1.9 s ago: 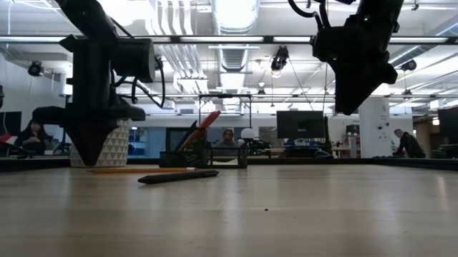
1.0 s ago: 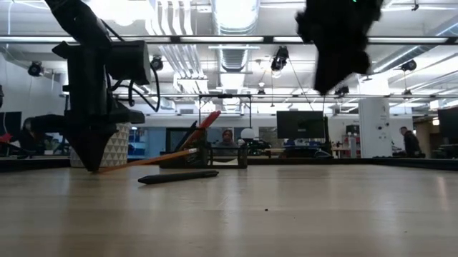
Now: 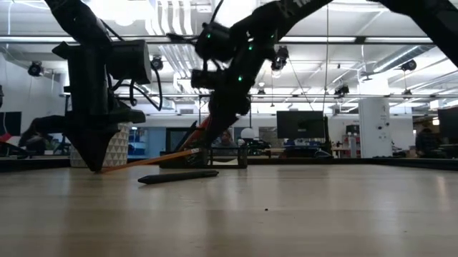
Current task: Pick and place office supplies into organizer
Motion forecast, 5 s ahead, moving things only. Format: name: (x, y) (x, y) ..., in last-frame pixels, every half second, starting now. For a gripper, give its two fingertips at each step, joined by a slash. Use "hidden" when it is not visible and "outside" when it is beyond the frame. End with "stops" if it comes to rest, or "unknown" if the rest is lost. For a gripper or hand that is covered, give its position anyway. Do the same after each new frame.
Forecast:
orange pencil: (148, 161) (151, 161) (155, 161) (156, 161) (157, 161) (170, 143) (210, 104) (208, 109) (207, 113) (205, 118) (203, 117)
robot's left gripper: (95, 171)/(96, 171) (101, 170)/(102, 170) (104, 170)/(105, 170) (105, 170)/(106, 170) (107, 168)/(108, 168) (124, 151)/(124, 150) (138, 91)/(139, 91) (130, 70)/(130, 70) (128, 76)/(128, 75) (126, 76)/(126, 76) (124, 77)/(124, 76)
robot's right gripper: (205, 141)/(204, 140) (204, 149)/(202, 147) (202, 155)/(200, 152) (202, 157)/(201, 156) (202, 157)/(202, 156) (209, 140)/(208, 140) (241, 94)/(240, 93) (251, 85)/(250, 84) (243, 84)/(242, 83) (232, 95)/(231, 94) (214, 96)/(213, 94)

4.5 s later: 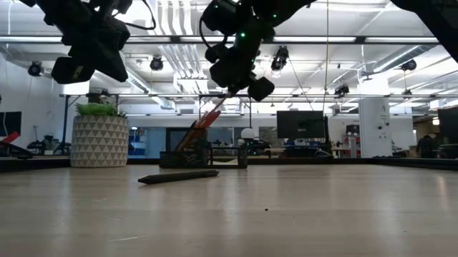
robot's left gripper: (126, 76)/(126, 76) (124, 77)/(124, 76) (123, 78)/(123, 77) (123, 78)/(123, 77) (123, 78)/(123, 77) (123, 81)/(124, 80) (130, 83)/(131, 83) stops
robot's right gripper: (232, 95)/(231, 94) (214, 96)/(213, 94) (230, 102)/(228, 101) (229, 82)/(228, 79) (236, 92)/(238, 94) (226, 90)/(232, 97) (223, 97)/(232, 107) (220, 102)/(227, 112) (217, 101)/(222, 109) (219, 105)/(223, 111) (219, 106)/(221, 108)

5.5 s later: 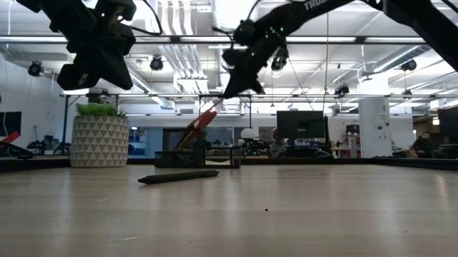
orange pencil: (205, 114) (210, 107) (203, 106) (203, 114) (194, 124) stops
robot's left gripper: (130, 85)/(131, 84) (131, 85)/(131, 84) (131, 85)/(131, 84) (131, 85)/(131, 84) (131, 86)/(131, 85) (129, 88)/(130, 87) (129, 88)/(130, 88) (130, 86)/(130, 86) (123, 87)/(123, 86) (139, 68)/(140, 67) (173, 111)/(173, 110)
robot's right gripper: (224, 98)/(224, 99) (227, 87)/(227, 87) (221, 86)/(221, 86) (220, 90)/(220, 89) (212, 103)/(212, 103) (197, 100)/(197, 98) (219, 105)/(219, 103) (203, 99)/(201, 103) (217, 119)/(213, 123) (262, 134)/(250, 139) (373, 139)/(349, 141)

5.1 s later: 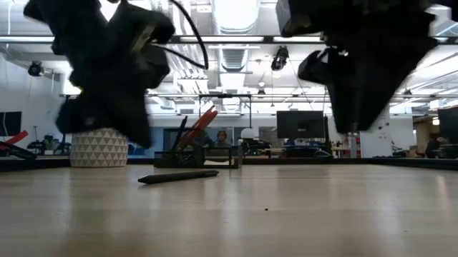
black click pen: (178, 176) (178, 176) (178, 176) (178, 176) (180, 176) (184, 176) (183, 175) (181, 168) (176, 156) (169, 167) (167, 176)
robot's left gripper: (151, 138)/(152, 137) (144, 131)/(154, 124) (134, 167)/(149, 162) (139, 186)/(155, 183) (143, 182)/(148, 181) (147, 181)/(149, 181) (134, 163)/(134, 163) (134, 151)/(134, 151) (146, 156)/(146, 156) (134, 172)/(134, 172) (147, 144)/(147, 144)
robot's right gripper: (363, 133)/(346, 135) (295, 79)/(294, 84) (275, 86)/(277, 90) (275, 86)/(277, 91) (275, 86)/(277, 91) (273, 86)/(275, 90) (266, 91)/(268, 94) (260, 105)/(260, 108) (249, 104)/(253, 108) (245, 99)/(249, 103) (249, 101)/(253, 105)

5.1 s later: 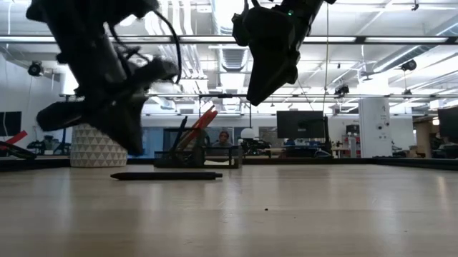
black click pen: (167, 176) (167, 176) (143, 177) (134, 177) (134, 177) (129, 177) (118, 178) (115, 179) stops
robot's left gripper: (140, 150)/(140, 150) (122, 170)/(122, 170) (117, 177)/(117, 177) (118, 153)/(118, 153) (128, 161)/(128, 161) (119, 173)/(119, 173) (96, 175)/(96, 175) (83, 148)/(83, 148) (54, 164)/(54, 164) (71, 161)/(71, 161) (63, 172)/(63, 172)
robot's right gripper: (249, 101)/(253, 105) (248, 101)/(252, 105) (241, 96)/(247, 105) (230, 99)/(237, 107) (231, 99)/(237, 107) (231, 99)/(238, 107) (231, 101)/(238, 108) (236, 103)/(242, 110) (237, 105)/(243, 112) (239, 108)/(246, 115) (240, 109)/(247, 116)

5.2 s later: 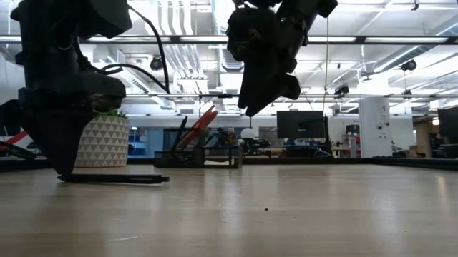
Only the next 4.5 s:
black click pen: (114, 178) (115, 178) (116, 178) (118, 178) (120, 179) (136, 175) (148, 175) (159, 178) (189, 139) (216, 104)
robot's left gripper: (63, 173)/(63, 173) (65, 172)/(65, 172) (67, 172)/(67, 172) (68, 172)/(68, 172) (69, 172)/(69, 172) (83, 172)/(83, 172) (82, 176)/(82, 176) (113, 133)/(113, 133) (99, 102)/(99, 102) (112, 94)/(112, 94)
robot's right gripper: (241, 108)/(247, 115) (217, 94)/(220, 104) (185, 151)/(192, 155) (159, 156)/(171, 157) (152, 173)/(163, 170) (162, 188)/(170, 185) (169, 197)/(171, 196) (183, 182)/(184, 181) (222, 123)/(222, 122) (236, 97)/(235, 96)

